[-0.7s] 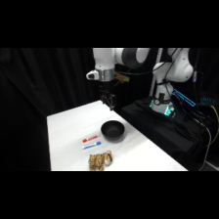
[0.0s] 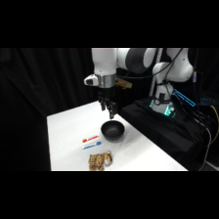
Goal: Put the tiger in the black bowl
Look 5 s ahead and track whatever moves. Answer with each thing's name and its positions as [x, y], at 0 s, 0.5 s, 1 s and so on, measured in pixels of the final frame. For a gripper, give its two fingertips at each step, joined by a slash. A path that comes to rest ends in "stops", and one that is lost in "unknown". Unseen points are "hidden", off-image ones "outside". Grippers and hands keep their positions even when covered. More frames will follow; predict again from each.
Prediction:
plush tiger: [100, 161] [100, 161] [100, 161] [100, 161] [100, 161] [99, 161] [97, 158] [97, 143] [101, 125] [106, 119] [108, 120]
gripper: [103, 109]/[111, 117] [94, 123]/[102, 134] [94, 139]/[101, 154] [98, 149]/[105, 164] [99, 150]/[105, 164] [99, 156]/[102, 163] [98, 156]/[99, 159] [97, 144]/[99, 146] [102, 124]/[103, 126] [109, 115]/[110, 116] [108, 120]/[109, 121]

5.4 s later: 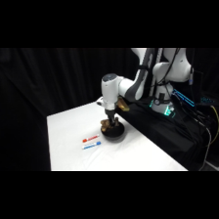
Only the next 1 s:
plush tiger: [109, 124] [113, 129] [113, 130]
gripper: [110, 124]/[111, 125] [110, 119]/[113, 126] [114, 101]/[119, 110]

